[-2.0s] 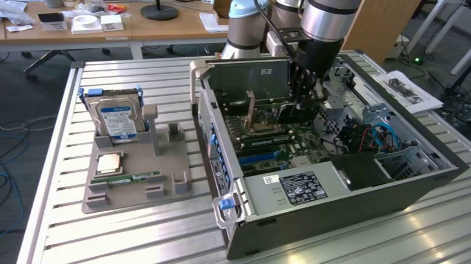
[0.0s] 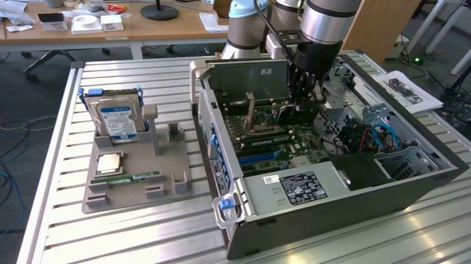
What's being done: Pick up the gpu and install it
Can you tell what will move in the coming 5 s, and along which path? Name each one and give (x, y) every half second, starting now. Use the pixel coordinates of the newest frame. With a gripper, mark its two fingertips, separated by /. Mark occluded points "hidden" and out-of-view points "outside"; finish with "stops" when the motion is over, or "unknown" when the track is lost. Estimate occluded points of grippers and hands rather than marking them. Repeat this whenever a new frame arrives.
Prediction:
black graphics card with metal bracket: (283, 114) (283, 116) (282, 118) (282, 119) (282, 121) (284, 123) (284, 125) (283, 126) (283, 128) stops
robot gripper: (298, 111)/(296, 106) (297, 112)/(295, 108) (297, 114)/(295, 109) (297, 115)/(294, 111) (297, 117)/(295, 113) (298, 119)/(296, 115) (300, 121)/(297, 117) (299, 122)/(297, 118) (299, 125)/(296, 120) stops

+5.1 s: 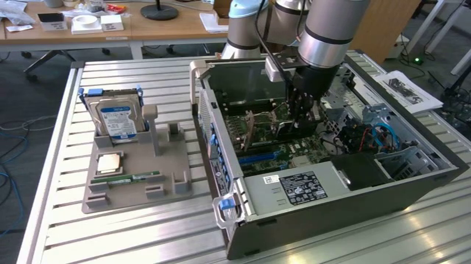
black graphics card with metal bracket: (282, 131) (281, 131) (280, 132) (279, 133) (276, 133) (274, 134) (273, 134) (271, 135) stops
robot gripper: (297, 128)/(295, 123) (297, 128)/(295, 124) (295, 129)/(293, 125) (294, 130)/(292, 126) (292, 130)/(290, 126) (290, 131)/(288, 127) (288, 132)/(286, 127) (286, 133)/(284, 128) stops

